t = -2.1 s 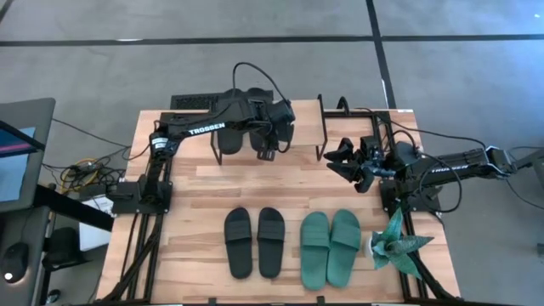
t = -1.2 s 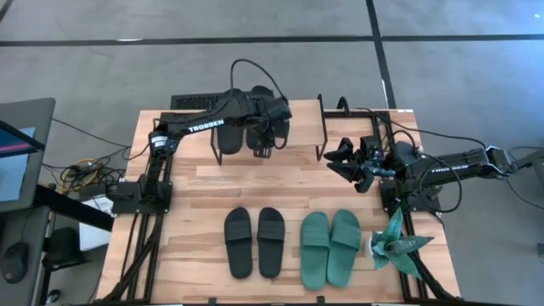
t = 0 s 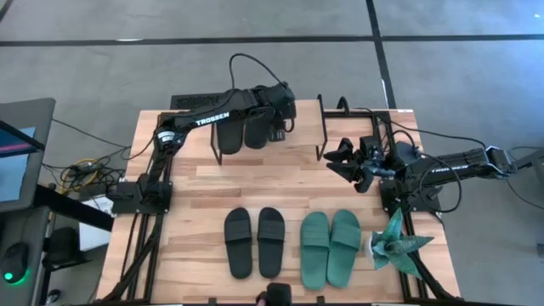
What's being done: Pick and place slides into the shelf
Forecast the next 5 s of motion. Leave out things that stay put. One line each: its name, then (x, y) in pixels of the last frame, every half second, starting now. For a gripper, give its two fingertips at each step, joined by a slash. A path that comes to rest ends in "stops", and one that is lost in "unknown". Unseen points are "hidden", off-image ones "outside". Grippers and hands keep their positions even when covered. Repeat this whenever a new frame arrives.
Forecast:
robot's left gripper: (283, 112)/(284, 121) (273, 102)/(276, 110) (274, 104)/(276, 113) (289, 99)/(291, 109) (267, 111)/(268, 123) (250, 151)/(251, 163) (241, 197)/(241, 207) (235, 225)/(237, 235) (233, 228)/(235, 238) (237, 231)/(239, 241) (238, 231)/(239, 241)

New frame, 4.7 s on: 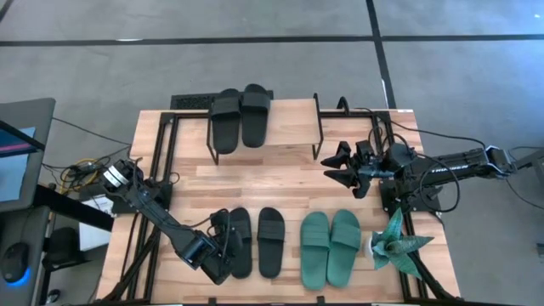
black slide sandal: (239, 242) (239, 242) (239, 242) (239, 232) (239, 222) (239, 212) (236, 193) stops
robot's left gripper: (239, 231)/(240, 241) (239, 230)/(240, 240) (238, 233)/(238, 243) (233, 226)/(234, 235) (238, 222)/(238, 222) (234, 198)/(234, 198) (231, 182)/(231, 182) (228, 180)/(229, 182) (226, 177)/(228, 184) (234, 181)/(237, 191) (231, 212)/(231, 224)

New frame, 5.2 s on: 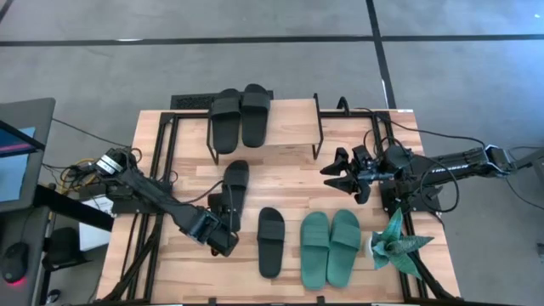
black slide sandal: (234, 190) (233, 188) (233, 187) (233, 185) (234, 171) (234, 162) (234, 153) stops
robot's left gripper: (229, 215)/(230, 226) (228, 216)/(229, 227) (232, 213)/(233, 224) (237, 212)/(237, 215) (238, 190)/(239, 192) (237, 174)/(237, 176) (236, 169)/(237, 171) (238, 175)/(239, 176) (237, 172)/(238, 175) (233, 172)/(236, 181) (237, 177)/(239, 187)

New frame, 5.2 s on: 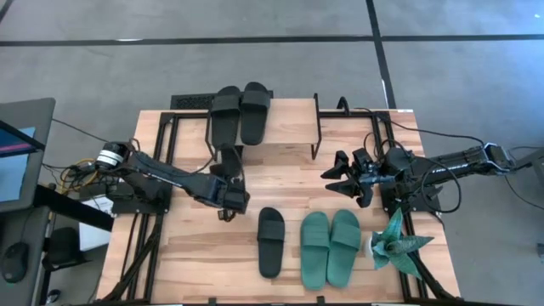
black slide sandal: (231, 156) (231, 154) (231, 152) (231, 150) (230, 147) stops
robot's left gripper: (229, 184)/(231, 193) (230, 191)/(230, 193) (233, 184)/(233, 184) (233, 176)/(233, 176) (233, 175)/(233, 175) (233, 172)/(233, 172) (234, 169)/(234, 169) (236, 166)/(237, 168) (235, 169)/(237, 175) (236, 193)/(238, 199) (254, 223)/(254, 230)

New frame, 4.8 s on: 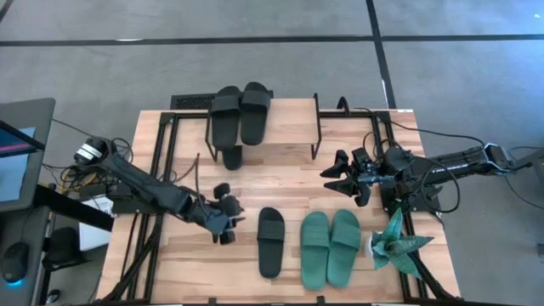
black slide sandal: (270, 242) (270, 242) (270, 242) (270, 242) (270, 242) (270, 242) (270, 242) (270, 242) (270, 242) (269, 237) (266, 230)
robot's left gripper: (245, 210)/(246, 217) (260, 232)/(260, 239) (231, 210)/(233, 217) (200, 185)/(204, 192) (192, 178)/(195, 185) stops
robot's right gripper: (324, 185)/(319, 175) (324, 184)/(319, 175) (307, 206)/(304, 193) (272, 224)/(273, 210) (269, 237)/(271, 224) (273, 250)/(275, 237) (272, 247)/(273, 234) (270, 246)/(271, 234) (269, 243)/(269, 231) (268, 229)/(268, 225) (266, 218)/(266, 218)

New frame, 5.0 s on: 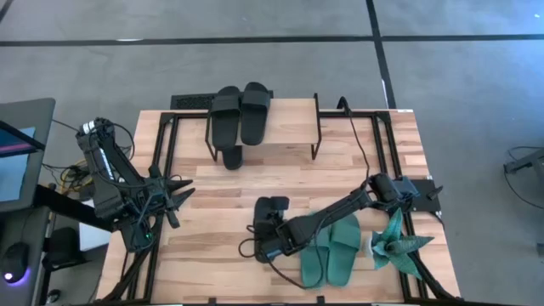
black slide sandal: (266, 229) (262, 207) (259, 191) (257, 178) (255, 165) stops
robot's right gripper: (265, 217)/(265, 217) (261, 198)/(261, 198) (256, 172)/(256, 172) (251, 164)/(251, 164) (250, 161)/(250, 161) (250, 159)/(250, 158) (250, 163)/(250, 158) (248, 173)/(248, 168) (247, 194)/(247, 189) (251, 201)/(250, 196) (251, 200)/(251, 199)

